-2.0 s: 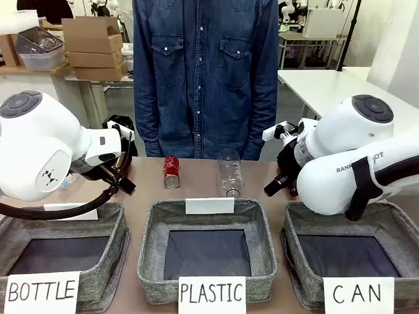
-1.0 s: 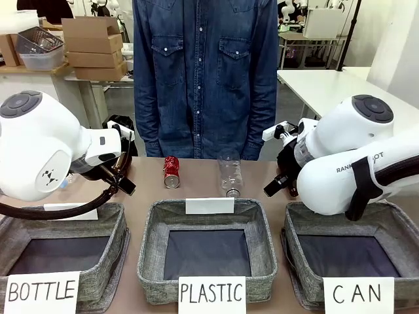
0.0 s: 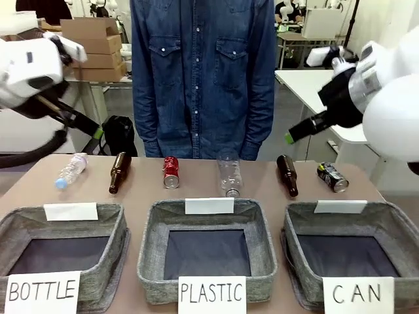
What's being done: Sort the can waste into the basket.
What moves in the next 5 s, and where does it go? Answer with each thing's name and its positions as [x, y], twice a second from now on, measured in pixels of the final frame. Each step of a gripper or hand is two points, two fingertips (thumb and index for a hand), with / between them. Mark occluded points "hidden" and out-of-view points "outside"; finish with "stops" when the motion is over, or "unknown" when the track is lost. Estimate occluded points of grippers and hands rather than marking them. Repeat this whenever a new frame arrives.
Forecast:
brown glass bottle: [120, 171] [120, 171] [120, 171] [120, 171] [120, 171] [121, 172] [167, 94] [164, 95] [146, 121] [111, 185] [70, 256]
hand on the left: outside outside outside outside [129, 147]/[116, 152] [131, 165]/[117, 170] [177, 105]/[165, 87] [173, 101]/[161, 94] [155, 116]/[140, 131] [119, 172]/[112, 192] [86, 222]/[85, 235]
robot's left gripper: [98, 135]/[70, 119] [98, 149]/[84, 143] outside/[16, 129] outside/[16, 124] outside/[13, 124] outside/[14, 125] outside/[13, 125] outside/[14, 125] outside/[14, 125] outside outside
robot's right gripper: [315, 130]/[288, 139] [319, 143]/[297, 137] [382, 134]/[390, 94] [383, 136]/[393, 94] [385, 137]/[393, 95] [386, 164]/[361, 147] [396, 162]/[367, 146] [373, 160]/[343, 152] [349, 175]/[323, 169] [341, 180]/[317, 175] [337, 178]/[312, 174]

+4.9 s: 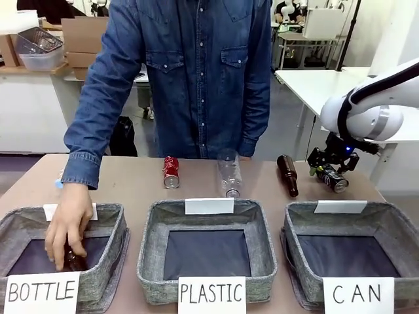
black can: [332, 178] [333, 178] [334, 177] [339, 167] [363, 150] [386, 175] [385, 201] [382, 205] [365, 230] [349, 256] [342, 266]
brown glass bottle: [73, 256] [57, 254] [52, 256] stops
large clear plastic bottle: [230, 173] [230, 173] [230, 173] [230, 173] [230, 173] [230, 173] [230, 173] [230, 173] [224, 116] [217, 59] [212, 49]
hand on the left: [81, 238]/[84, 255] [113, 168]/[101, 171] [164, 151]/[158, 151] outside outside outside outside outside outside outside outside
hand on the right: [240, 162]/[244, 167] outside outside [240, 162]/[245, 167] [240, 161]/[245, 166] [240, 162]/[245, 167] [244, 136]/[240, 145] [214, 161]/[227, 170] [224, 110]/[229, 118] [233, 58]/[231, 65] [235, 45]/[230, 57]
robot's left gripper: outside outside outside outside outside outside/[27, 198] outside/[20, 196] stops
robot's right gripper: [337, 178]/[312, 174] [331, 182]/[324, 181] [330, 185]/[329, 185] [337, 183]/[325, 182] [363, 156]/[350, 153] [394, 185]/[386, 182] [384, 207]/[390, 214] [373, 202]/[397, 219] [372, 199]/[396, 217] [363, 197]/[383, 212] [376, 164]/[395, 142]

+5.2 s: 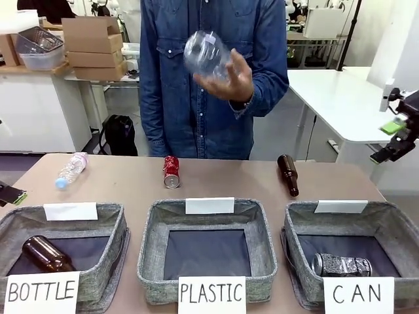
red can: [172, 172] [172, 172] [172, 172] [172, 172] [172, 172] [172, 172] [172, 172] [172, 172] [171, 172] [168, 173] [160, 167]
brown glass bottle: [288, 175] [288, 175] [288, 175] [288, 175] [288, 175] [288, 175] [288, 175] [288, 175] [283, 171] [252, 132] [213, 29]
large clear plastic bottle: [209, 58] [195, 228] [204, 251] stops
hand on the right: [233, 50]/[229, 65] [182, 205]/[203, 228] [185, 239]/[200, 258] [210, 202]/[220, 215] [235, 166]/[240, 173] [236, 159]/[241, 165] [238, 154]/[242, 160] [257, 142]/[259, 150] [270, 163]/[287, 171] [248, 123]/[261, 133] [226, 36]/[218, 34]
robot's left gripper: outside/[20, 196] outside/[20, 196] outside/[20, 196] outside/[20, 196] [25, 173]/[46, 205] [154, 180]/[137, 199] [181, 164]/[158, 174] [182, 167]/[158, 167] [178, 176]/[166, 176] [174, 176]/[171, 176] [172, 173]/[165, 174]
robot's right gripper: [374, 160]/[381, 130] [352, 137]/[353, 99] [357, 145]/[357, 109] stops

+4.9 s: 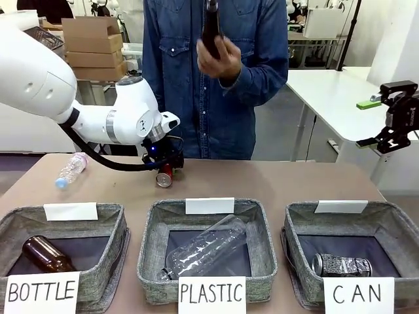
red can: [166, 171] [125, 153] [86, 147] [51, 140] [3, 116] hidden hidden [81, 130] [310, 175] [339, 188] [348, 204]
brown glass bottle: [212, 31] [213, 24] [210, 27] [196, 37] [149, 90] [71, 221] [70, 243] stops
hand on the left: outside [183, 108]/[183, 119] [195, 31]/[206, 48] [192, 38]/[195, 46] [161, 96]/[139, 102] [87, 213]/[58, 224] [86, 229]/[69, 249] [152, 147]/[140, 153] [157, 158]/[151, 163] outside outside
hand on the right: [226, 38]/[217, 38] [226, 31]/[217, 28] [226, 37]/[217, 40] [235, 83]/[230, 93] [250, 159]/[254, 164] [246, 159]/[251, 163] [246, 159]/[251, 162] [242, 163]/[246, 167] outside outside outside
robot's left gripper: [175, 176]/[168, 176] [124, 153]/[116, 153] [77, 161]/[75, 161] [89, 160]/[86, 160] outside outside outside [81, 141]/[84, 138] [324, 188]/[312, 184] [357, 201]/[343, 196] [362, 218]/[353, 209]
robot's right gripper: [358, 144]/[358, 108] [358, 144]/[358, 108] [358, 144]/[359, 107] [358, 144]/[359, 107] [358, 144]/[359, 108] [358, 144]/[359, 108] [358, 144]/[359, 108] outside outside outside outside

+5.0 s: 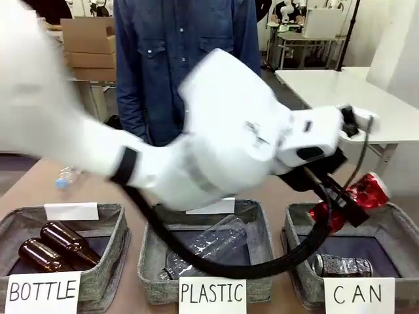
red can: [348, 204] [367, 205] [365, 222] [358, 245] stops
small plastic bottle with blue cap: [72, 170] [72, 170] [99, 162] [164, 126] [211, 73] [211, 50] [206, 67] [187, 151] [168, 234] [170, 238] [172, 242]
hand on the left: outside outside [115, 165]/[90, 161] [174, 129]/[155, 128] [217, 78]/[207, 70] [222, 57]/[207, 56] [218, 71]/[205, 70] [203, 145]/[192, 152] [187, 219]/[179, 235] [179, 199]/[172, 211] [171, 178]/[164, 187]
robot's left gripper: [362, 218]/[353, 209] [380, 221]/[368, 206] [383, 222]/[361, 196] [389, 218]/[363, 190] [358, 232]/[338, 198] [219, 150]/[197, 143] [54, 148]/[58, 166] [9, 102]/[27, 141] [13, 110]/[30, 148] stops
robot's right gripper: outside outside outside outside outside outside outside [366, 132]/[370, 85] stops

